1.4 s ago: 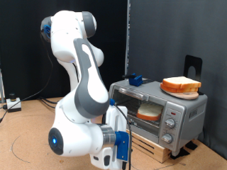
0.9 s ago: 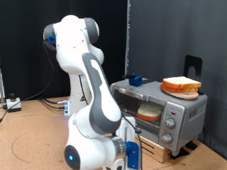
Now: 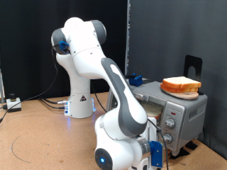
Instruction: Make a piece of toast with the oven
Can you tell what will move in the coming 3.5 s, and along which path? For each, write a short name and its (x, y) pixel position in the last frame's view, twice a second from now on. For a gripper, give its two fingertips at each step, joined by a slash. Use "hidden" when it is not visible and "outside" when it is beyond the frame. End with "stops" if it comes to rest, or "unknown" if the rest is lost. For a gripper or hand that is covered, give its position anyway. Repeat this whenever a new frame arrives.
gripper: (158, 153)/(159, 132) (164, 153)/(164, 132) (166, 148)/(166, 134) (165, 140)/(165, 138) (166, 141)/(165, 138) (166, 141)/(165, 138) (164, 144)/(163, 139) (156, 146)/(151, 128)

